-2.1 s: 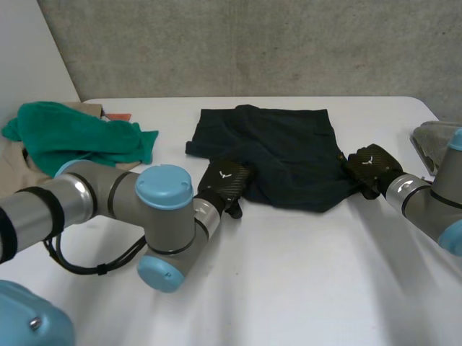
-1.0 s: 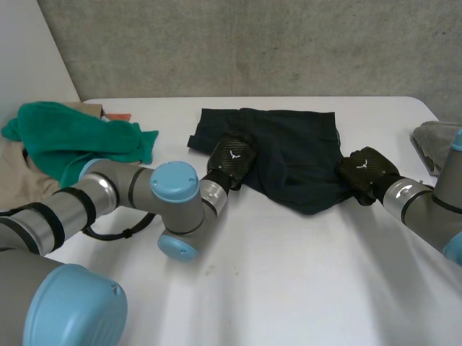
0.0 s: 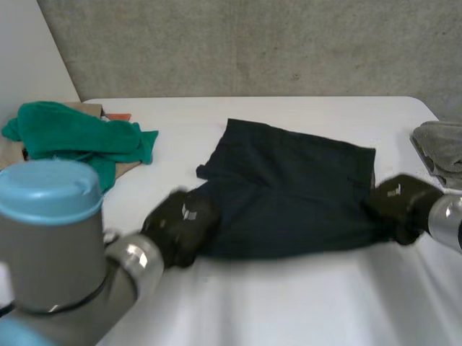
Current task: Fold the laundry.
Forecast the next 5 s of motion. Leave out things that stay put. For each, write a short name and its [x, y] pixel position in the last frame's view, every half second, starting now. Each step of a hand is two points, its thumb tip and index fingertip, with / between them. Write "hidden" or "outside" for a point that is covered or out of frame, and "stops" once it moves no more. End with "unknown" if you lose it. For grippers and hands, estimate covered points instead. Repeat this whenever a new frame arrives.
dark navy shorts: [283, 195] [283, 196] [283, 197] [284, 197] [288, 195] [277, 191] [271, 206] [270, 209] [268, 207] [278, 189] [337, 107]
left robot hand: [206, 241]/[218, 216] [210, 212]/[224, 177] [215, 183]/[230, 137] [217, 165]/[235, 110] [208, 185]/[231, 125] [202, 179]/[224, 106] [231, 162]/[249, 90] [235, 223]/[251, 162] [230, 189]/[261, 109] [235, 201]/[267, 123] [245, 180]/[279, 98]
right robot hand: [383, 228]/[366, 207] [383, 217]/[365, 184] [384, 207]/[363, 162] [386, 202]/[366, 153] [360, 212]/[349, 188] [256, 206]/[246, 170] [314, 181]/[298, 112] [313, 230]/[291, 175] [306, 230]/[279, 161] [299, 224]/[277, 170] [359, 128]/[340, 86]

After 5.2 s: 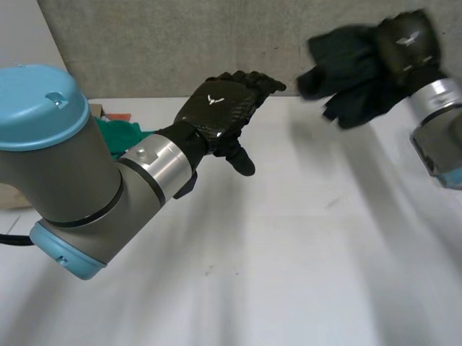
dark navy shorts: [361, 74] [445, 120] [446, 137] stops
green towel: [78, 144] [78, 144] [78, 144] [78, 144] [78, 144] [137, 162] [235, 192] [243, 196] [243, 196] [243, 196] [239, 200]
left robot hand: [250, 172]/[284, 88] [266, 182]/[305, 97] [271, 196]/[312, 112] [245, 142]/[276, 45] [125, 122]/[142, 49] [139, 147]/[152, 97] [274, 170]/[289, 123] [211, 184]/[236, 117] [165, 221]/[184, 176] [182, 218]/[191, 193] [189, 222]/[199, 200]
right robot hand: [383, 90]/[365, 52] outside outside outside [325, 211]/[289, 149] [340, 207]/[310, 143] [365, 200]/[344, 133] [349, 198]/[322, 136] [310, 190]/[279, 138] [299, 192]/[269, 145] [274, 191]/[252, 159]

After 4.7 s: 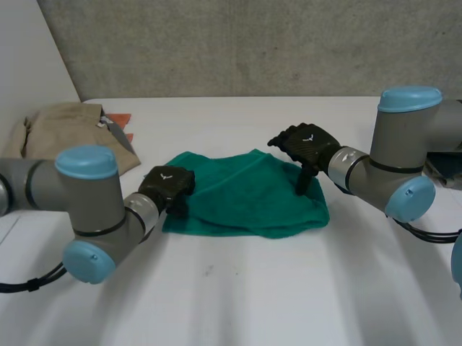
green towel: [243, 196] [237, 202] [267, 166] [283, 211] [282, 186] [282, 160] [282, 162] [267, 91] [252, 153] [249, 171] [252, 160]
left robot hand: [183, 212]/[191, 192] [192, 229]/[204, 205] [178, 164]/[189, 144] [182, 185]/[192, 166] [166, 153]/[177, 132] [150, 120]/[161, 98] [171, 115]/[182, 94] [158, 89]/[168, 66] [161, 194]/[180, 152] [132, 226]/[152, 183] [135, 215]/[142, 197]
right robot hand: [300, 192]/[270, 143] [257, 190]/[240, 169] [343, 107]/[323, 74] [361, 195]/[331, 142] [407, 161]/[385, 123] [453, 126]/[440, 105] [403, 100]/[389, 79] [383, 72]/[370, 45] [379, 177]/[366, 153] [387, 203]/[377, 183] [385, 206]/[375, 186]

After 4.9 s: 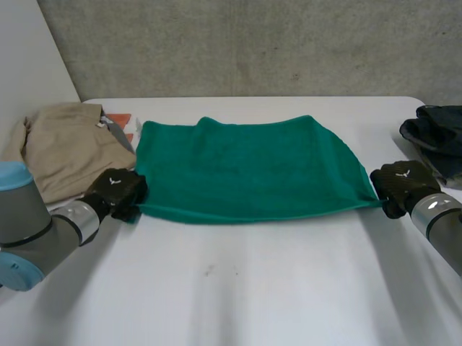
green towel: [250, 170] [257, 119] [264, 67] [264, 98] [260, 185] [268, 191] [276, 197] [284, 202] [285, 204] [276, 207] [267, 209]
left robot hand: [135, 215]/[142, 197] outside outside outside [139, 225]/[152, 203] [156, 187]/[166, 166] [169, 170]/[182, 134] [173, 186]/[193, 125] [179, 199]/[200, 134] [193, 201]/[218, 134] [208, 204]/[237, 133]
right robot hand: [385, 206]/[375, 186] outside outside outside [398, 226]/[383, 208] [392, 183]/[381, 165] [392, 180]/[378, 147] [414, 214]/[395, 171] [423, 221]/[409, 191] [388, 236]/[367, 195] [353, 251]/[326, 199]

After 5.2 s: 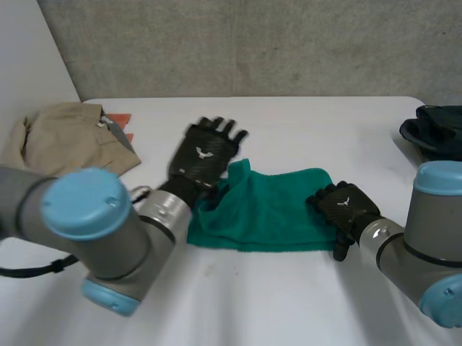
green towel: [263, 210] [262, 210] [260, 218] [246, 220] [244, 221] [243, 222] [243, 222] [235, 209] [358, 130] [461, 103] [459, 118]
left robot hand: [214, 205]/[244, 133] [196, 223]/[210, 164] [174, 197]/[186, 125] [185, 186]/[199, 113] [218, 249]/[226, 189] [213, 216]/[232, 145] [218, 211]/[246, 139] [217, 214]/[244, 143] [233, 194]/[262, 115] [245, 184]/[277, 101] [254, 199]/[291, 117]
right robot hand: [339, 257]/[309, 200] [337, 239]/[318, 200] [305, 193]/[291, 167] [271, 205]/[235, 140] [279, 231]/[256, 177] [284, 211]/[253, 150] [271, 260]/[241, 205] [260, 232]/[238, 193] outside outside outside

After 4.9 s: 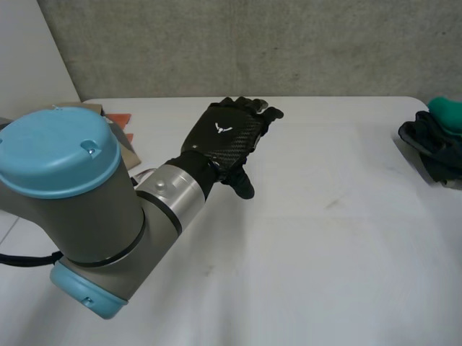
khaki shorts: [62, 156] [62, 156] [63, 154] [64, 152] [198, 192] [230, 215] [230, 215] [225, 209] [232, 206] [237, 207] [238, 210]
left robot hand: [248, 195]/[281, 115] [278, 216]/[332, 126] [169, 194]/[201, 134] [61, 172]/[69, 143] [221, 157]/[232, 132] [238, 209]/[278, 143] [199, 304]/[219, 236] [244, 278]/[255, 249] [197, 225]/[209, 196] [176, 221]/[193, 178] [186, 264]/[210, 199]
right robot hand: outside outside outside [336, 251]/[297, 192] [358, 232]/[329, 169] [380, 204]/[361, 136] [332, 257]/[313, 208] [337, 225]/[328, 203] [320, 202]/[308, 179] [313, 192]/[299, 166] [318, 196]/[303, 169]

